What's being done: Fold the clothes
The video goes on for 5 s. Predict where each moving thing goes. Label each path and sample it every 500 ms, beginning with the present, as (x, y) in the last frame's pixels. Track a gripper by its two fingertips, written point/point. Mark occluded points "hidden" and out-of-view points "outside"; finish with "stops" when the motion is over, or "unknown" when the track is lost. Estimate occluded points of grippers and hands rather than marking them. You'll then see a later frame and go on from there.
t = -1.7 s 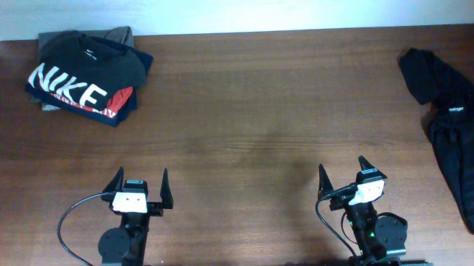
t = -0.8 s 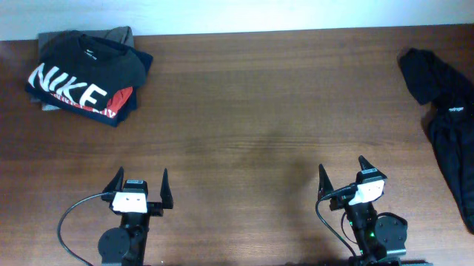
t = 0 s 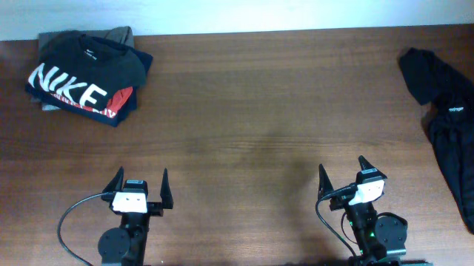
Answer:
robot's right gripper: (323, 165)/(360, 157) (323, 165)/(360, 157) (321, 165)/(358, 157) (304, 179)/(326, 162) (336, 148)/(373, 138) (398, 70)/(439, 86) (430, 78)/(469, 91) (446, 99)/outside (444, 103)/(459, 108) (445, 100)/(460, 104) (443, 106)/(445, 107)

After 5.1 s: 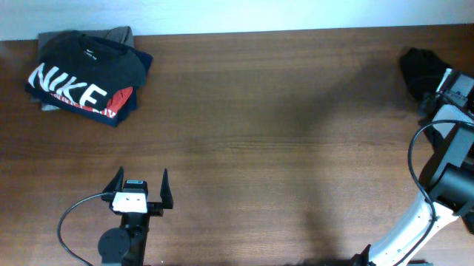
black T-shirt: (452, 129) (412, 120) (315, 102) (276, 117) (271, 121) (267, 124) (265, 125) (265, 125) (265, 125) (265, 124) (260, 115)
robot's right gripper: (441, 106)/(441, 106) (350, 84)/(350, 84) (237, 113)/(237, 113) (207, 127)/(207, 127) (205, 124)/(228, 111) (255, 120)/(273, 114) (229, 139)/(246, 135) (227, 146)/(243, 143) (229, 142)/(234, 141) (226, 130)/(226, 130) (229, 34)/(229, 34)

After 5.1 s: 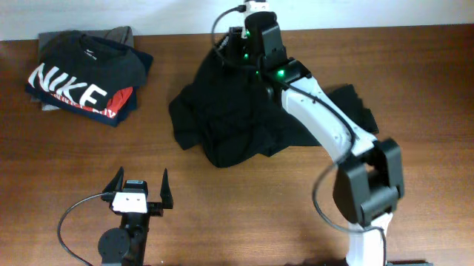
robot's left gripper: (122, 169)/(162, 170) (122, 169)/(162, 170) (122, 169)/(162, 170) (122, 169)/(162, 170) (121, 169)/(161, 169) (155, 158)/(192, 183) (180, 133)/(208, 171) (215, 134)/(250, 160) (226, 124)/(260, 137) (243, 128)/(275, 141) (246, 129)/(277, 143)
robot's right gripper: (233, 30)/(245, 30) (277, 59)/(309, 64) (340, 80)/(383, 92) (384, 116)/(421, 137) (379, 137)/(410, 162) (376, 134)/(407, 158) (372, 135)/(403, 160) (370, 133)/(400, 159) stops

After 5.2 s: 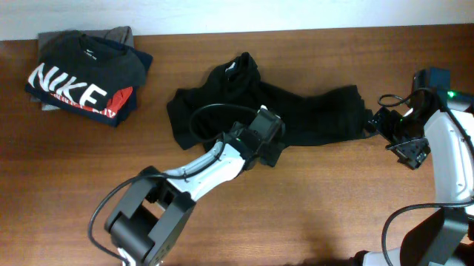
black T-shirt: (261, 116) (261, 116) (261, 116) (261, 116) (260, 118) (256, 123) (254, 130) stops
robot's left gripper: (244, 132)/(274, 146) (247, 130)/(276, 143) (255, 134)/(271, 141) (260, 140)/(260, 140) (235, 144)/(235, 144) (205, 170)/(205, 170) (176, 164)/(177, 164) (171, 161)/(171, 161) stops
robot's right gripper: (369, 134)/(399, 159) (369, 134)/(399, 159) (369, 134)/(399, 159) (369, 134)/(399, 160) (368, 139)/(398, 165) (366, 143)/(397, 169) (328, 147)/(360, 167) (291, 161)/(318, 184) (310, 169)/(331, 191) (323, 156)/(342, 174) (324, 156)/(341, 171)

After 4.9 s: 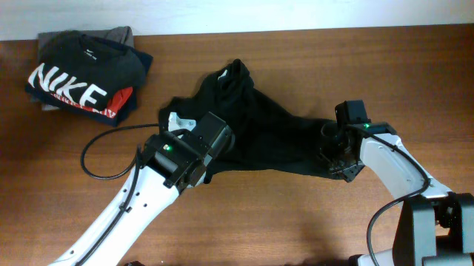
robot's right gripper: (325, 157)/(341, 171) (324, 157)/(337, 169) (336, 157)/(336, 157) (402, 88)/(412, 105) (379, 113)/(401, 143) (349, 156)/(377, 179) (340, 176)/(361, 192) (331, 171)/(355, 186) (336, 171)/(352, 181) (335, 169)/(349, 178) (340, 174)/(341, 175)

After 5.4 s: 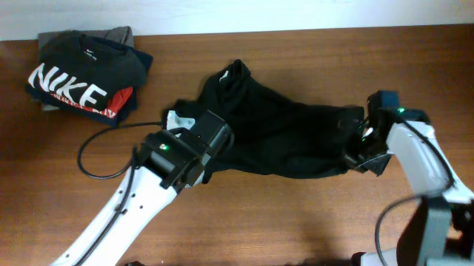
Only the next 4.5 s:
black T-shirt: (261, 130) (263, 140) (267, 186) (256, 166) (270, 70) (271, 90) (272, 110) (274, 122) (275, 129) (276, 132)
robot's left gripper: (169, 162)/(169, 162) (160, 151)/(160, 151) (127, 149)/(127, 149) (99, 101)/(99, 101) outside (138, 2)/(141, 3) (190, 105)/(193, 105) (195, 150)/(198, 151) (182, 167)/(198, 171) (184, 154)/(216, 161)
robot's right gripper: (349, 166)/(349, 167) (387, 144)/(387, 144) (443, 149)/(443, 150) (451, 111)/(451, 111) (416, 24)/(416, 24) (438, 56)/(440, 57) (385, 125)/(387, 126) (366, 161)/(368, 162) (367, 163)/(373, 166) (361, 162)/(385, 172)

